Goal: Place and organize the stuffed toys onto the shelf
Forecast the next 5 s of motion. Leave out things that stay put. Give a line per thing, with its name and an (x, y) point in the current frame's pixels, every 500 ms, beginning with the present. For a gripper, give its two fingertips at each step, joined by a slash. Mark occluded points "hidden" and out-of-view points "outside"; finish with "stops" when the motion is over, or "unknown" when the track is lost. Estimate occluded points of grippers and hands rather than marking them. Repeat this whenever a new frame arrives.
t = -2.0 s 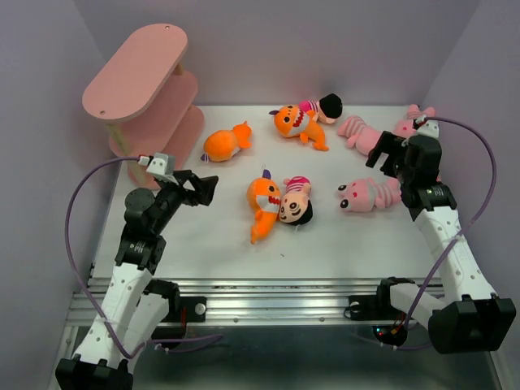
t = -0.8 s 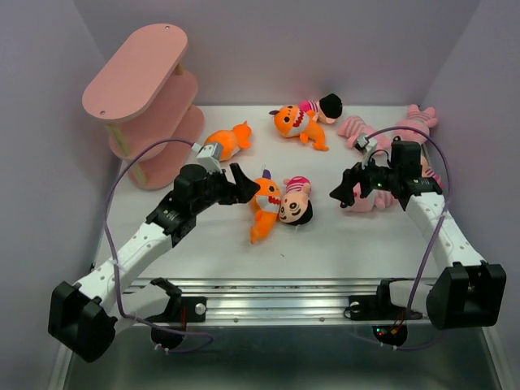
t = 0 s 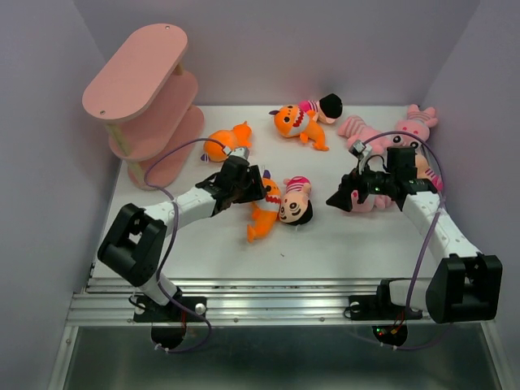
orange shark plush: (265, 204) (265, 201) (265, 174) (265, 171) (264, 168) (265, 162) (265, 158) (266, 162) (263, 162) (249, 160) (227, 136)
robot's left gripper: (251, 195)/(266, 193) (259, 189)/(259, 189) (251, 165)/(251, 165) (250, 165)/(250, 165) (251, 165)/(251, 165) (248, 178)/(257, 165) (267, 191)/(278, 181) (277, 187)/(286, 180) (281, 181)/(281, 181) (261, 179)/(261, 179) (245, 143)/(245, 143)
robot's right gripper: (326, 201)/(338, 186) (324, 203)/(334, 189) (287, 191)/(297, 181) (271, 179)/(286, 171) (269, 170)/(275, 167) (272, 167)/(273, 167) (271, 159)/(272, 159) (272, 165)/(273, 165) (270, 164)/(274, 162) (293, 147)/(307, 139) (302, 167)/(315, 157)

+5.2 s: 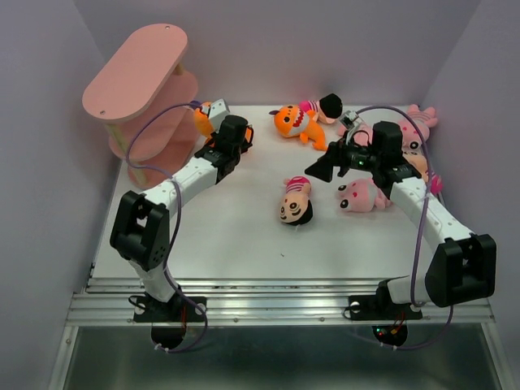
orange shark plush: (218, 127) (224, 131) (235, 135) (260, 133) (266, 121) (235, 117) (214, 125) (205, 123) (197, 124) (192, 123) (192, 123)
orange shark plush: (227, 142) (229, 141) (235, 137) (248, 123) hidden hidden (244, 121) (239, 122) stops
robot's left gripper: (240, 140)/(240, 140) (234, 148)/(234, 148) (253, 155)/(253, 155) (281, 152)/(281, 152) (278, 129)/(278, 129) (251, 136)/(251, 136) (237, 139)/(237, 139) (227, 131)/(227, 131) (216, 123)/(216, 123) (213, 118)/(213, 118) (211, 119)/(211, 119)
robot's right gripper: (305, 170)/(317, 160) (308, 172)/(319, 163) (312, 170)/(324, 162) (317, 170)/(329, 162) (319, 171)/(331, 163) (320, 172)/(331, 164) stops

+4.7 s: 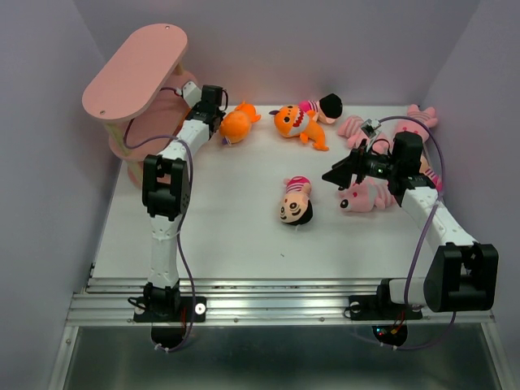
orange shark plush: (192, 123) (192, 123) (191, 126) (189, 128) (188, 128) (189, 130) (191, 135) stops
robot's left gripper: (213, 118)/(213, 118) (207, 122)/(213, 116) (207, 127)/(217, 118) (211, 125)/(211, 125) (205, 125)/(205, 125) (203, 127)/(211, 121) (203, 128)/(214, 120) (208, 129)/(221, 124) (212, 152)/(223, 145) (210, 153)/(221, 147) (212, 150)/(213, 149)

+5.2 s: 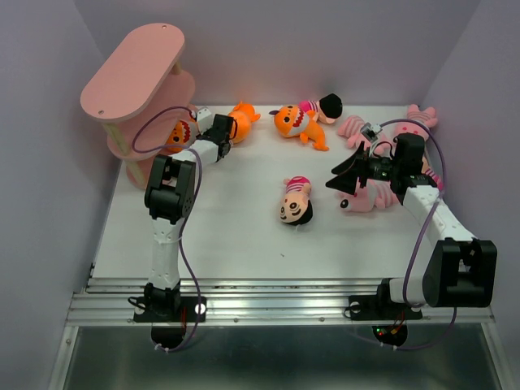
orange shark plush: (187, 136) (184, 130) (182, 127) (179, 125) stops
robot's left gripper: (212, 148)/(212, 148) (208, 143)/(208, 143) (202, 124)/(202, 124) (197, 125)/(197, 125) (196, 131)/(196, 131) (199, 128)/(199, 128) (194, 126)/(204, 129) (196, 123)/(210, 126) (207, 123)/(223, 120) (193, 145)/(208, 138) (201, 136)/(217, 132)

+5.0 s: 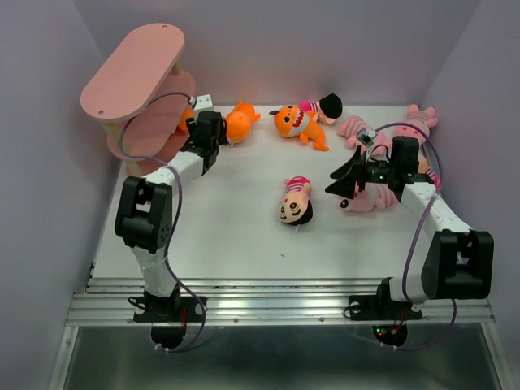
robot's left gripper: (202, 135)/(217, 132) (203, 126)/(220, 119) (203, 130)/(218, 120) (199, 132)/(214, 123) (194, 134)/(208, 126) (201, 131)/(201, 131) (200, 133)/(200, 133) (202, 129)/(202, 129) (196, 127)/(196, 127) stops

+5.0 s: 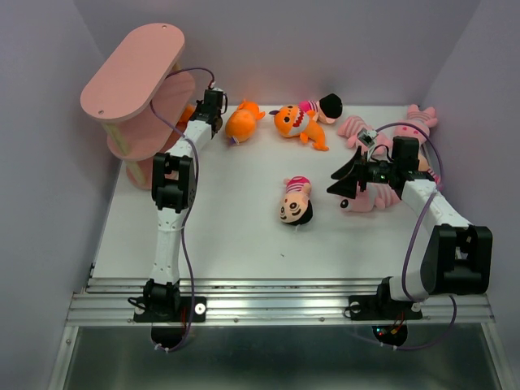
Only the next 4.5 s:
orange shark plush: (244, 122) (244, 122) (244, 122) (244, 122) (244, 122) (244, 122) (244, 122) (243, 127) (246, 139) (259, 162)
robot's left gripper: (193, 125)/(193, 125) (192, 125)/(193, 125) (189, 124)/(200, 129) (196, 125)/(212, 132) (205, 102)/(228, 105) (219, 108)/(242, 109) (228, 121)/(248, 122) (237, 135)/(237, 135) (238, 136)/(238, 136) (252, 159)/(252, 159)
robot's right gripper: (326, 188)/(331, 176) (326, 188)/(331, 176) (326, 188)/(331, 176) (326, 189)/(331, 176) (327, 189)/(331, 176) (327, 188)/(333, 175) (328, 190)/(334, 176) (328, 192)/(335, 178) (329, 196)/(334, 180) (330, 200)/(332, 179)

